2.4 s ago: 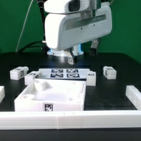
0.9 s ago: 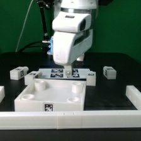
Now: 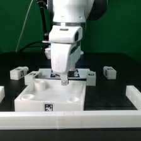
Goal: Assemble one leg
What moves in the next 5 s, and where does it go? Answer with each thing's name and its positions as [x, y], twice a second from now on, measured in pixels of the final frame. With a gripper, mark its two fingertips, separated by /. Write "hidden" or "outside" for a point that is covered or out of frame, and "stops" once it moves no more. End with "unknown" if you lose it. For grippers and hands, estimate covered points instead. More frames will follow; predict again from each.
white square tabletop: [53, 95] [53, 95] [53, 95] [50, 95] [52, 96] [59, 99] [66, 100] [91, 101] [106, 101] stops
gripper: [65, 83]/[70, 77] [65, 90]/[69, 83] [66, 88]/[69, 83] [67, 86]/[67, 85] [67, 86]/[67, 85] [72, 88]/[72, 87] [74, 88]/[74, 88] [97, 90]/[96, 89] [107, 90]/[106, 89] [108, 93]/[104, 86] [109, 94]/[104, 85]

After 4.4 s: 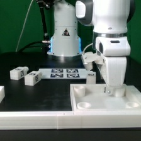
gripper: [108, 92]/[105, 87] [109, 94]/[104, 85] [108, 80]/[104, 72] [108, 68]/[107, 62] [101, 68]/[112, 64] [101, 68]/[118, 65] [103, 68]/[121, 66] [101, 64]/[119, 62] [102, 65]/[119, 64] [102, 68]/[119, 66] [100, 72]/[116, 70]

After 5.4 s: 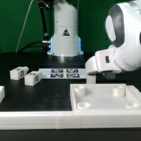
white table leg with markers: [109, 73] [108, 73] [110, 66] [111, 63] [113, 63] [114, 62] [115, 60] [120, 60] [126, 64] [131, 68] [133, 74]
gripper: [102, 72]/[114, 71] [105, 72]/[112, 71] [106, 66]/[114, 65] [108, 63]/[116, 62] [109, 60]/[117, 59] [107, 61]/[116, 60] [111, 55]/[121, 54] [113, 56]/[123, 55] [123, 58]/[134, 56] [125, 65]/[136, 63] [127, 72]/[139, 70]

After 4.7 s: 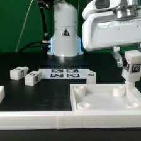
white table leg with markers: [132, 68] [134, 78] [136, 86] [136, 88] [135, 91] stops
gripper: [125, 66]/[136, 64] [126, 75]/[138, 73] [128, 82]/[140, 80] [128, 87]/[139, 85] [125, 89]/[140, 86] [120, 90]/outside [121, 86]/outside [121, 84]/outside [123, 84]/outside [128, 83]/[140, 80] [129, 82]/outside

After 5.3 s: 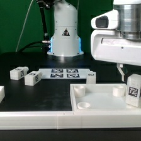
gripper: [130, 81]/outside [132, 80]/outside [125, 79]/outside [126, 83]/outside [123, 87]/outside [130, 86]/[140, 83] [128, 85]/outside [128, 84]/outside [129, 84]/[139, 87] [132, 83]/[137, 88] [129, 81]/outside

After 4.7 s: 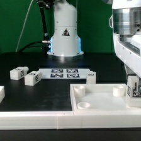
gripper: [133, 82]/[139, 89] [127, 81]/outside [124, 84]/outside [121, 86]/outside [126, 86]/outside [128, 85]/outside [130, 84]/[140, 88] [134, 84]/[139, 88] [136, 84]/[138, 88] [131, 81]/outside [127, 82]/outside

